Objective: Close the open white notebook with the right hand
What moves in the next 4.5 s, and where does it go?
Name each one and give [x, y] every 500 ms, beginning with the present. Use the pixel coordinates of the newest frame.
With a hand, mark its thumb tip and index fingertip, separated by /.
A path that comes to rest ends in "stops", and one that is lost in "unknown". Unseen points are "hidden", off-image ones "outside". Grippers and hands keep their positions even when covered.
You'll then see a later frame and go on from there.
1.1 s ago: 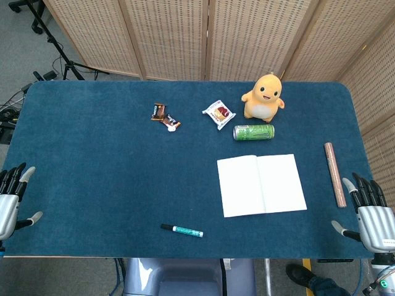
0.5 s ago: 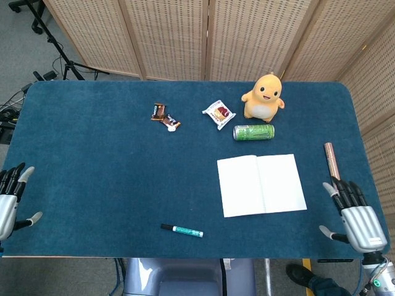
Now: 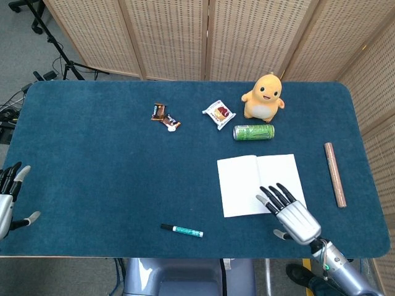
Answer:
white notebook: [260, 185] [260, 185] [260, 185] [260, 185] [260, 185] [259, 180] [263, 176] [275, 171] [283, 168] [285, 170]
right robot hand: [275, 231]/[257, 196] [254, 225]/[232, 194] [253, 219]/[231, 189] [249, 216]/[228, 188] [248, 214]/[228, 186] [243, 207]/[232, 186] [247, 203]/[242, 183] [262, 198]/[264, 176] [279, 197]/[291, 173] [291, 199]/[312, 168]

